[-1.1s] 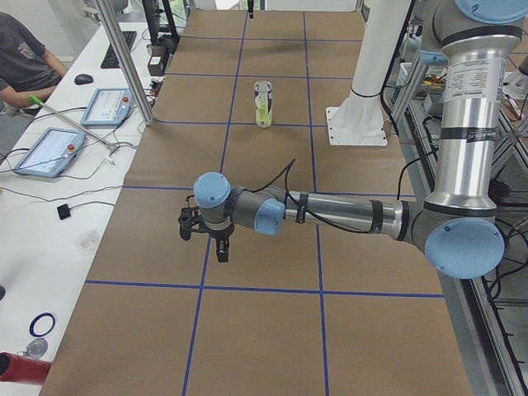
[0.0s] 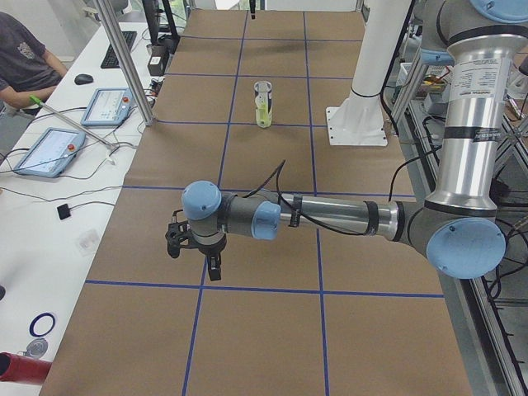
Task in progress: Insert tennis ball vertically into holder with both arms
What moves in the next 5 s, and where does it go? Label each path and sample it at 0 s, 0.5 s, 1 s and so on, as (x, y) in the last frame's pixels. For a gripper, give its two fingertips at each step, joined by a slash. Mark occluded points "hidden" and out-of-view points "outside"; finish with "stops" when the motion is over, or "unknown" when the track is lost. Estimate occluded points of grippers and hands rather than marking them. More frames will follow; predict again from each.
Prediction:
robot's left gripper: (217, 275)/(216, 246) (216, 269)/(215, 240) (217, 264)/(217, 236) (221, 274)/(221, 246) (226, 277)/(224, 248) (233, 276)/(231, 247) (227, 268)/(226, 240) stops

